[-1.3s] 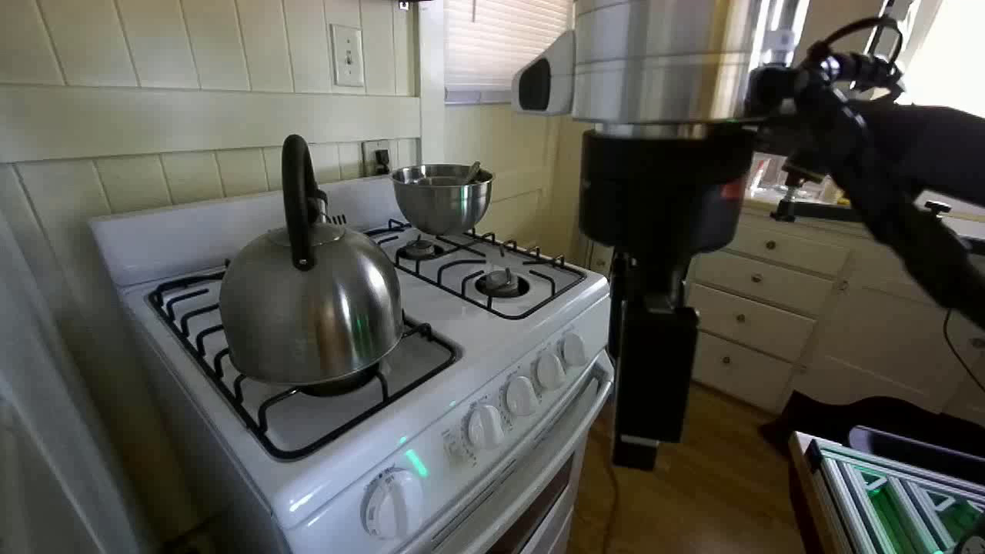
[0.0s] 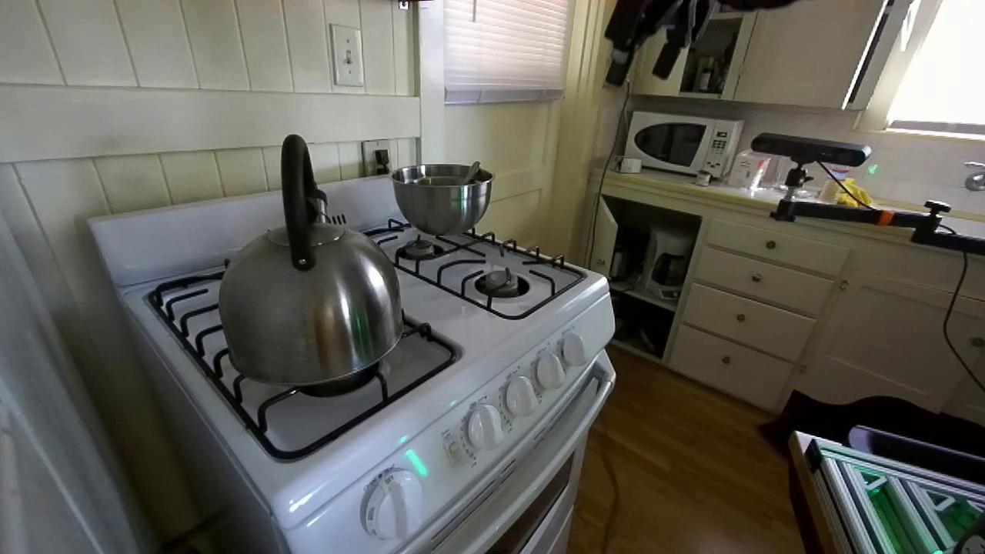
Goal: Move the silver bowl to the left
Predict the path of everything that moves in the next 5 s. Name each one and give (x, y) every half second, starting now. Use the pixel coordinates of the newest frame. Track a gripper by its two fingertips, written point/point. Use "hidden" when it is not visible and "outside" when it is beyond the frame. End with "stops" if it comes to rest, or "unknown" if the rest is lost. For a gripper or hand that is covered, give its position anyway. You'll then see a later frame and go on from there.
gripper: (657, 75)/(615, 83) outside outside outside outside outside outside outside outside outside outside

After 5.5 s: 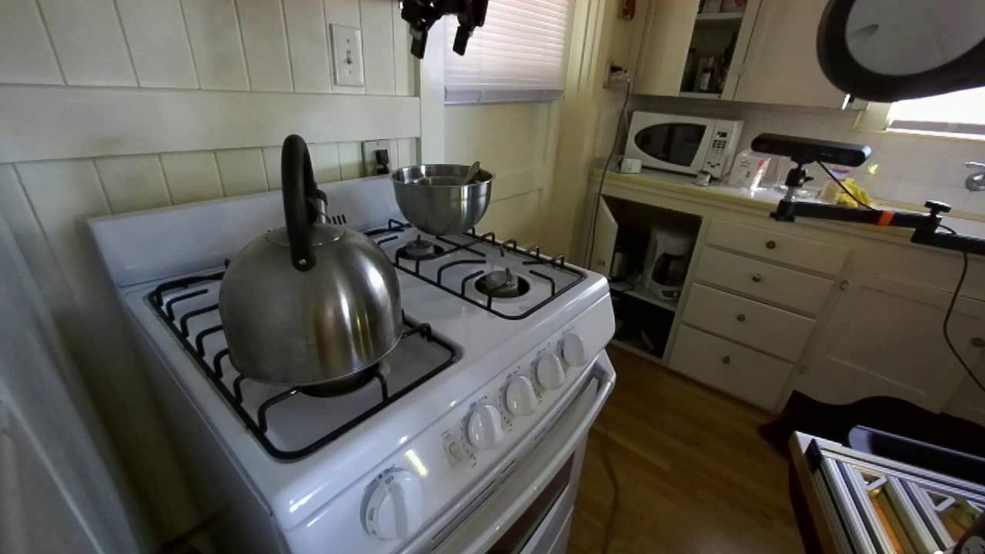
silver bowl: (442, 198) (442, 198) (442, 198) (442, 198) (442, 198) (442, 198) (442, 198) (444, 199) (455, 200) (441, 196) (412, 167)
gripper: (457, 53)/(419, 57) (460, 65)/(424, 75) (468, 135)/(437, 154) (479, 163)/(459, 184) (454, 164)/(438, 185) (442, 187)/(426, 209) (444, 206)/(427, 227) (445, 216)/(434, 228) (441, 219)/(438, 222) (428, 204)/(425, 207) (408, 177)/(407, 181)

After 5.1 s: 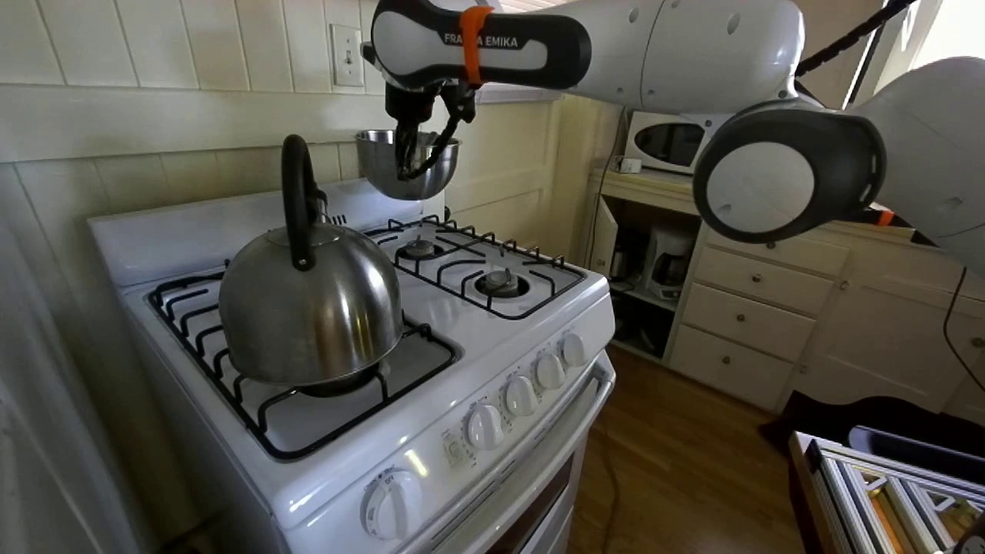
silver bowl: (408, 163) (390, 152) (370, 143) (345, 156) (332, 172) (294, 180) (251, 189) (230, 202) (233, 216) (241, 228) (245, 235)
gripper: (405, 175)/(404, 179) (398, 168)/(400, 172) (402, 154)/(406, 158) (389, 166)/(395, 169) (384, 184)/(390, 187) (359, 194)/(366, 196) (326, 198)/(334, 200) (303, 216)/(311, 219) (307, 225)/(315, 227) (320, 239)/(328, 241) (307, 229)/(334, 237)

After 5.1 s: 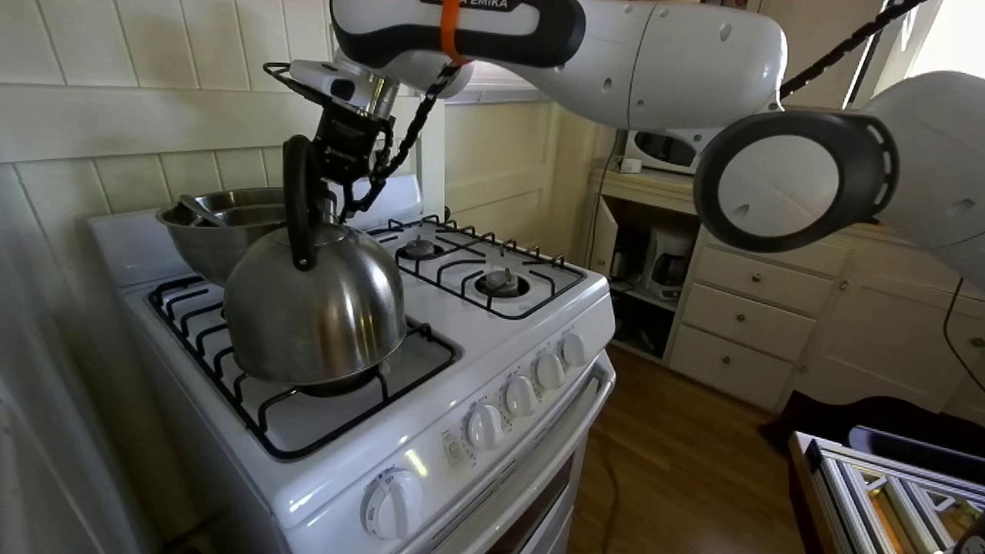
gripper: (301, 221)/(337, 232) (298, 178)/(357, 198) (285, 147)/(347, 167) (236, 120)/(303, 134) (186, 133)/(262, 137) (167, 168)/(245, 164) (231, 163)/(296, 162) (216, 183)/(281, 177) (252, 183)/(311, 180) (251, 185)/(311, 182) (236, 195)/(298, 190)

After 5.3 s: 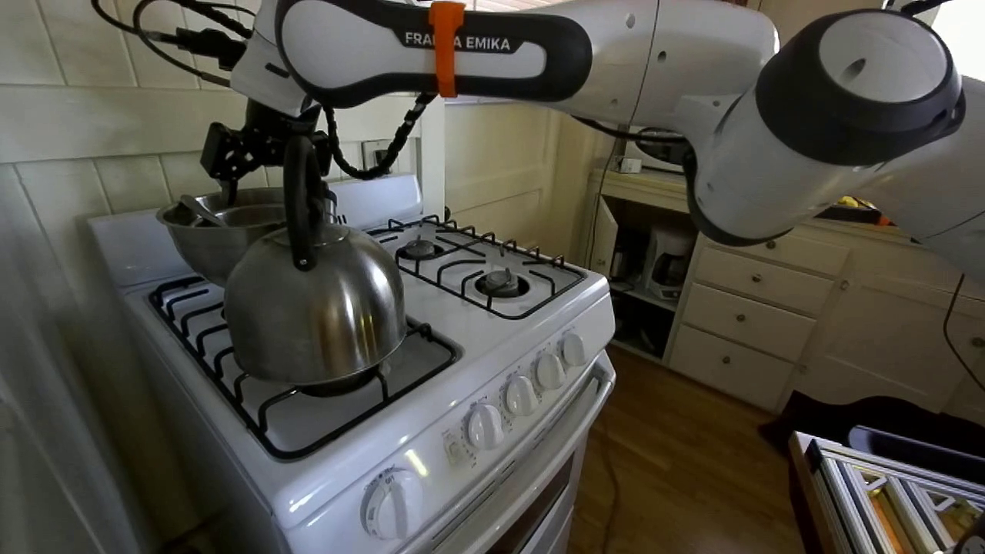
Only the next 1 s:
gripper: (231, 202)/(294, 197) (252, 160)/(315, 168) (332, 94)/(383, 115)

